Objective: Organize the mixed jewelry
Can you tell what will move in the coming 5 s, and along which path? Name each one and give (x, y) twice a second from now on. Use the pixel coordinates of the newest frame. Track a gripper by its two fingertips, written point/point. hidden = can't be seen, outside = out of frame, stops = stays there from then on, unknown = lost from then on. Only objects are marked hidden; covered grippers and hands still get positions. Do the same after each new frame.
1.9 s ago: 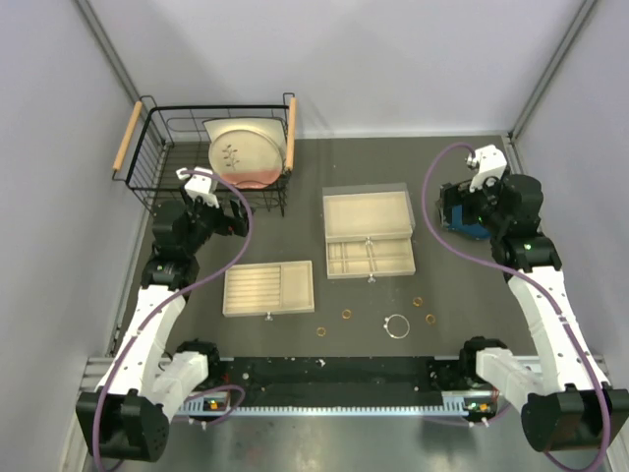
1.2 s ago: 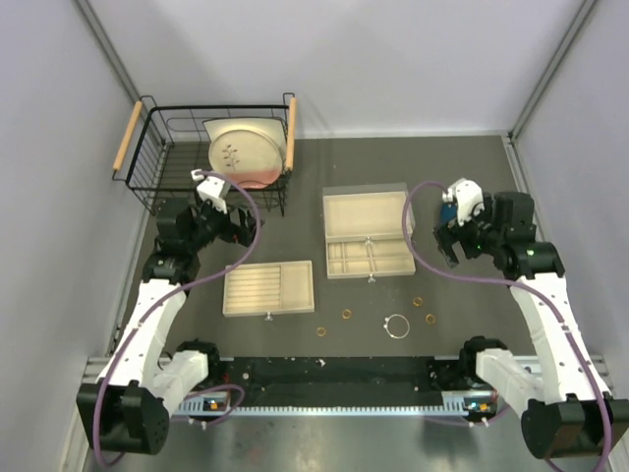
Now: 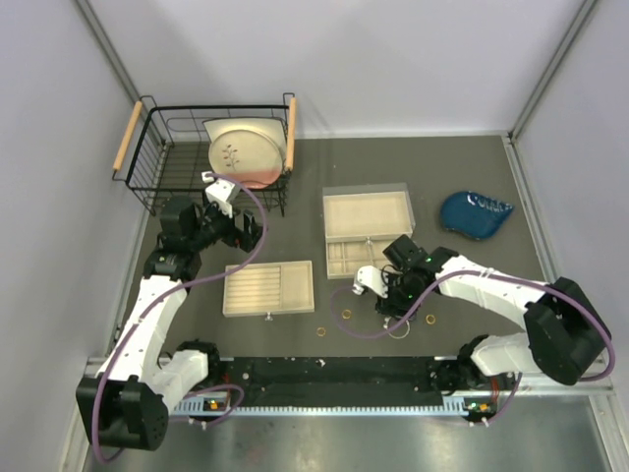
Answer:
silver bracelet: (396, 326) (392, 326) (390, 318) (367, 286) (370, 271) (381, 262) (386, 250) hidden hidden hidden hidden
robot's left gripper: (240, 211)/(266, 226) (239, 210)/(264, 225) (237, 210)/(263, 225) (229, 207)/(257, 219) stops
robot's right gripper: (397, 318)/(398, 300) (392, 317)/(392, 309) (389, 306)/(389, 306) (364, 266)/(364, 266) (375, 254)/(375, 254) (388, 255)/(388, 255) (396, 252)/(396, 252) (401, 243)/(401, 243) (403, 244)/(404, 243) (401, 246)/(406, 241) (400, 250)/(407, 243)

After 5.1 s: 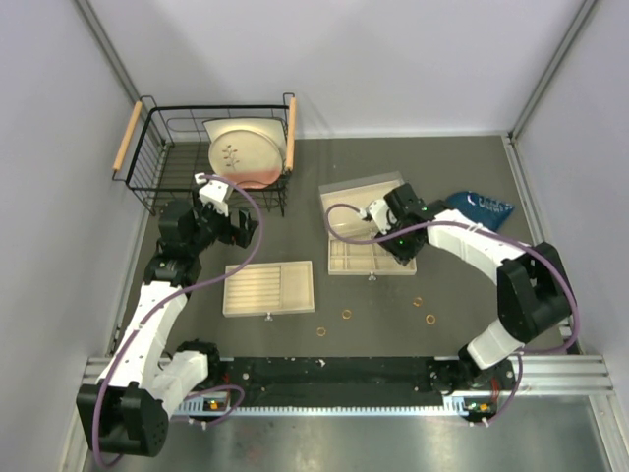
robot's right gripper: (400, 261)/(406, 252) (398, 262)/(404, 253) (396, 260)/(402, 251) (396, 258)/(402, 249) (400, 256)/(406, 247) (401, 252)/(406, 243) (399, 246)/(405, 237) (400, 246)/(406, 238) (403, 251)/(409, 242) (401, 257)/(407, 248) (402, 257)/(408, 249)

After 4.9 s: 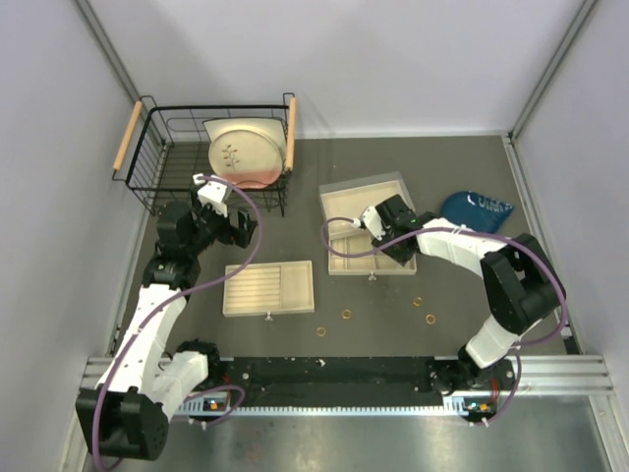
beige drawer with small compartments: (371, 254) (372, 252) (372, 251) (372, 251) (372, 251) (372, 251) (372, 251) (372, 251) (372, 251) (372, 251) (372, 240)
robot's right gripper: (402, 257)/(407, 249) (401, 252)/(407, 243) (400, 249)/(406, 241) (395, 256)/(402, 246) (398, 278)/(402, 267) (399, 277)/(401, 265) (398, 278)/(400, 266) (399, 276)/(400, 265) (395, 279)/(396, 267) (391, 285)/(392, 275) (385, 271)/(386, 261)

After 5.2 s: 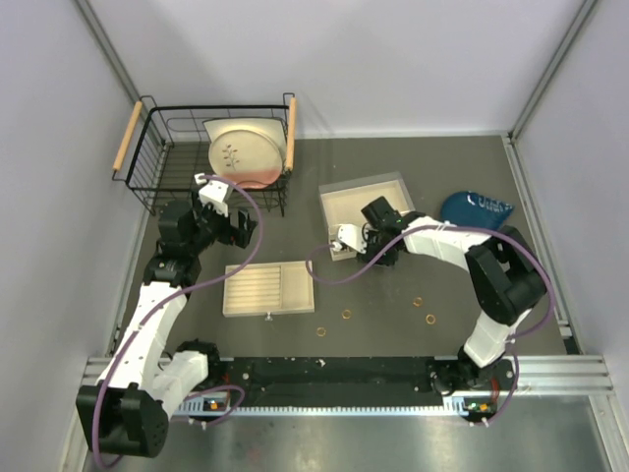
beige drawer with small compartments: (371, 235) (368, 222) (367, 217) stops
robot's right gripper: (382, 263)/(383, 253) (376, 250)/(378, 241) (373, 246)/(377, 236) (377, 251)/(381, 239) (375, 237)/(380, 227) (374, 237)/(379, 227) (373, 238)/(379, 227) (387, 221)/(401, 202) (390, 216)/(402, 195) (388, 210)/(397, 189) (391, 202)/(394, 195)

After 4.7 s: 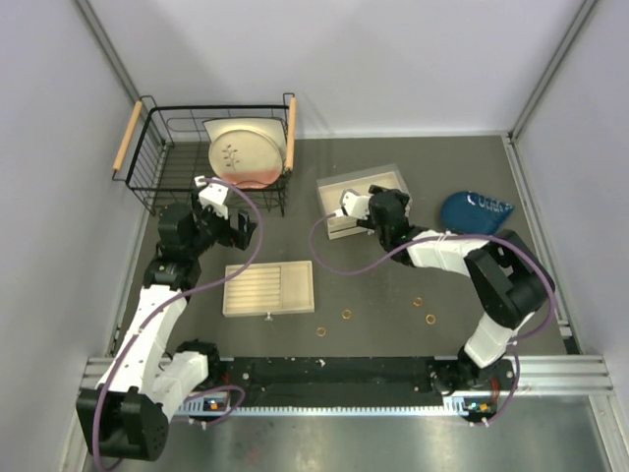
robot's left gripper: (227, 209)/(255, 222) (227, 209)/(255, 222) (227, 209)/(255, 222) (227, 209)/(255, 222) (227, 209)/(255, 222) (231, 211)/(258, 225) (229, 212)/(256, 226) (218, 212)/(247, 222) (213, 211)/(243, 219) stops
robot's right gripper: (388, 209)/(396, 191) (392, 200)/(393, 197) (392, 210)/(393, 207) (395, 216)/(397, 211) (393, 232)/(401, 216) (384, 254)/(391, 237) (358, 304)/(361, 292) (344, 323)/(345, 313) (339, 313)/(342, 304) (340, 316)/(343, 306) (341, 317)/(342, 309)

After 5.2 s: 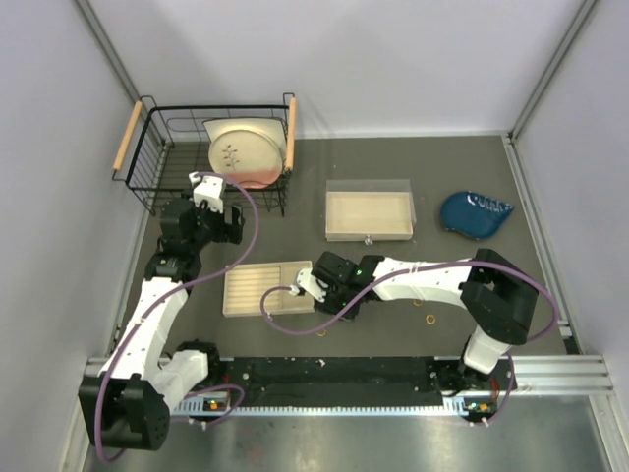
robot's left gripper: (212, 211)/(242, 219) (212, 211)/(242, 218) (210, 211)/(241, 218) (211, 210)/(241, 218) (244, 209)/(265, 224) (281, 222)/(286, 246) (314, 234)/(312, 266) (323, 245)/(317, 272) (324, 254)/(320, 274) (324, 259)/(322, 269) (323, 265)/(323, 265)
robot's right gripper: (341, 318)/(343, 310) (344, 319)/(346, 312) (344, 321)/(345, 315) (344, 316)/(344, 316) (336, 301)/(336, 301) (333, 270)/(333, 270) (324, 276)/(324, 276) (325, 273)/(325, 273) (323, 271)/(323, 271) stops

